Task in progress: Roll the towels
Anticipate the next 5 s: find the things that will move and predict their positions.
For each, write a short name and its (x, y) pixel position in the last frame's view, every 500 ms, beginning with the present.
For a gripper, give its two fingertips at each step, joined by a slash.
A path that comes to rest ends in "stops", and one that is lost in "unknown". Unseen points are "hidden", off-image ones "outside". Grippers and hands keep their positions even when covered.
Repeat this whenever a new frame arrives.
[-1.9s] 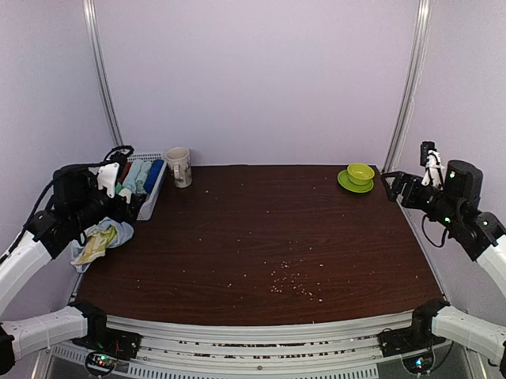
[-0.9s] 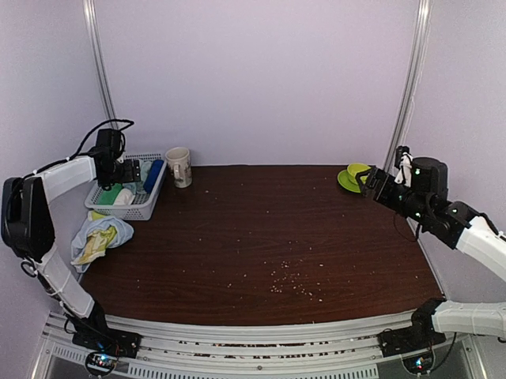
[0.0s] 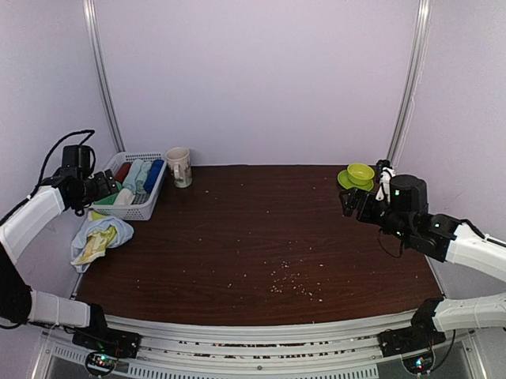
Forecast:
light blue towel: (100, 239) (100, 239) (100, 239) (100, 239) (96, 239) (123, 211) (225, 211) (232, 223) (233, 226) (233, 226) (250, 224)
yellow-green patterned towel: (96, 239) (96, 239) (96, 240) (96, 241) (95, 219) (132, 173) (186, 164) (94, 184) (95, 205) (119, 225) (111, 250)
robot's left gripper: (87, 197)/(113, 184) (95, 233)/(116, 223) (98, 241)/(113, 234) (103, 242)/(107, 241) (82, 200)/(82, 200) (124, 135)/(124, 135) (154, 114)/(154, 114) (77, 115)/(77, 115) (97, 158)/(97, 158) (101, 174)/(101, 174) (71, 193)/(71, 193)
robot's right gripper: (340, 194)/(367, 200) (340, 197)/(367, 203) (340, 198)/(367, 204) (341, 197)/(368, 203) (340, 198)/(367, 204) (339, 188)/(366, 194) (329, 183)/(354, 186) (288, 206)/(317, 203) (213, 234)/(243, 218) (230, 231)/(256, 218) (259, 229)/(285, 220)

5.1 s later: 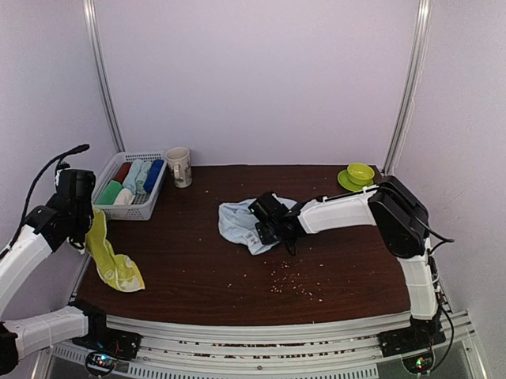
light blue towel: (255, 223) (260, 224) (260, 224) (262, 224) (264, 224) (272, 216) (339, 245) (347, 244) (348, 246) (346, 248) (345, 249)
robot's left gripper: (69, 202)/(69, 202) (76, 197)/(76, 197) (70, 193)/(100, 186) (108, 196)/(137, 194) (109, 192)/(138, 190) (116, 190)/(144, 190) (181, 180)/(207, 190) (256, 182)/(280, 193) (279, 193)/(299, 198) (288, 196)/(293, 197) (282, 195)/(295, 198)
robot's right gripper: (267, 228)/(292, 220) (289, 228)/(311, 222) (276, 231)/(300, 225) (264, 247)/(283, 246) (264, 250)/(275, 250) (289, 208)/(289, 208) (370, 197)/(370, 197) (408, 201)/(408, 201) (396, 214)/(396, 214) (391, 214)/(391, 214) (389, 213)/(389, 213)

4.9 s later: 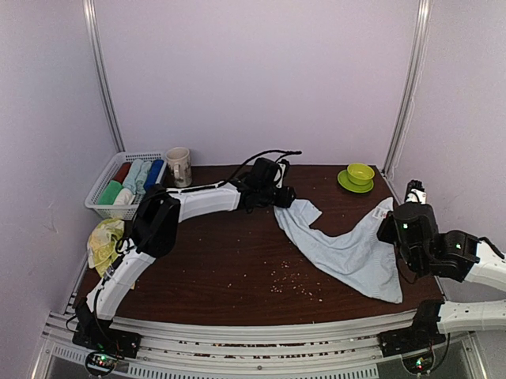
light blue towel: (345, 249) (345, 249) (340, 247) (314, 245) (289, 242) (286, 243) (285, 243) (285, 243) (285, 243) (284, 242) (281, 239)
robot's left gripper: (283, 194)/(295, 197) (289, 199)/(290, 199) (287, 185)/(287, 185) (210, 125)/(210, 125) (190, 244)/(218, 245) (182, 203)/(211, 202) (200, 229)/(223, 232) (191, 234)/(211, 235) (197, 236)/(211, 237) (201, 237)/(206, 237) (200, 216)/(200, 216)
robot's right gripper: (389, 214)/(389, 214) (388, 213)/(388, 213) (386, 208)/(386, 208) (398, 166)/(398, 166) (390, 214)/(390, 214) (385, 219)/(385, 219) (384, 224)/(384, 224) (383, 226)/(383, 226) (383, 225)/(383, 225) (383, 224)/(383, 224) (379, 225)/(379, 225)

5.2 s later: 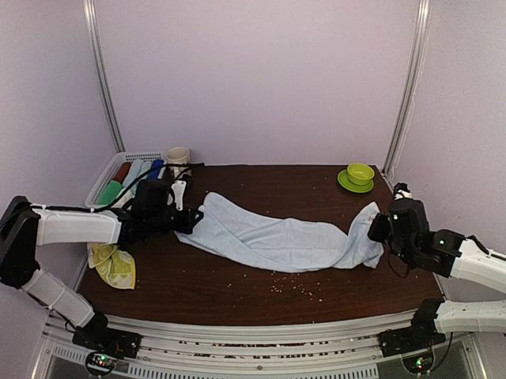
light blue towel: (280, 238) (279, 244) (279, 248) stops
robot's left gripper: (202, 215)/(202, 215) (188, 244)/(191, 246) (185, 253)/(185, 253) (175, 252)/(183, 254) (179, 256)/(191, 258) (183, 256)/(187, 256) (179, 264)/(185, 265) (186, 266)/(186, 266) stops
robot's right gripper: (377, 218)/(377, 218) (376, 215)/(376, 215) (378, 225)/(378, 225) (367, 223)/(385, 229) (312, 211)/(345, 211) (251, 237)/(283, 228) (218, 250)/(246, 237) (202, 262)/(226, 246) (212, 275)/(228, 253) (213, 273)/(222, 247) (209, 268)/(213, 249)

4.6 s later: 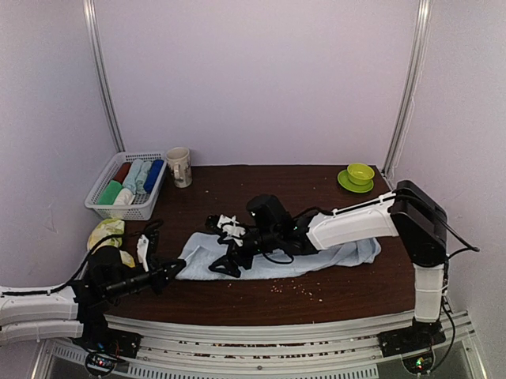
robot's left gripper: (184, 262)/(184, 262) (185, 264)/(185, 264) (181, 260)/(187, 265) (181, 254)/(195, 268) (188, 252)/(200, 267) (195, 252)/(204, 265) (200, 254)/(205, 261) (200, 256)/(200, 256) (175, 241)/(175, 241) (170, 240)/(170, 240) (170, 240)/(170, 240)
robot's right gripper: (211, 268)/(219, 242) (208, 270)/(210, 255) (213, 267)/(213, 267) (215, 267)/(215, 267) (213, 264)/(213, 264) (213, 264)/(213, 264) (213, 265)/(213, 265) (218, 268)/(222, 258) (302, 186)/(323, 181) (331, 210)/(350, 206) (344, 214)/(362, 209)

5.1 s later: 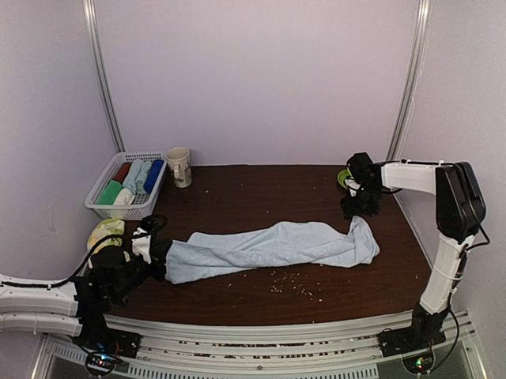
light blue towel: (271, 248) (269, 248) (266, 249) (266, 251) (270, 254) (272, 256) (272, 256) (264, 253) (265, 232) (269, 225) (274, 234)
robot's left gripper: (170, 240)/(170, 240) (170, 240)/(170, 240) (162, 238)/(162, 238) (159, 237)/(159, 237) (159, 237)/(159, 237) (159, 238)/(159, 238) (159, 238)/(159, 238) (159, 238)/(159, 238) (149, 167)/(149, 167) (123, 165)/(123, 165) (161, 178)/(161, 178)
robot's right gripper: (346, 217)/(364, 212) (351, 227)/(351, 227) (325, 217)/(325, 217) (296, 275)/(302, 268) (281, 305)/(294, 284) (291, 305)/(302, 284) (291, 299)/(298, 287) (300, 268)/(300, 268) (382, 169)/(382, 169) (415, 166)/(415, 166) (393, 183)/(393, 183)

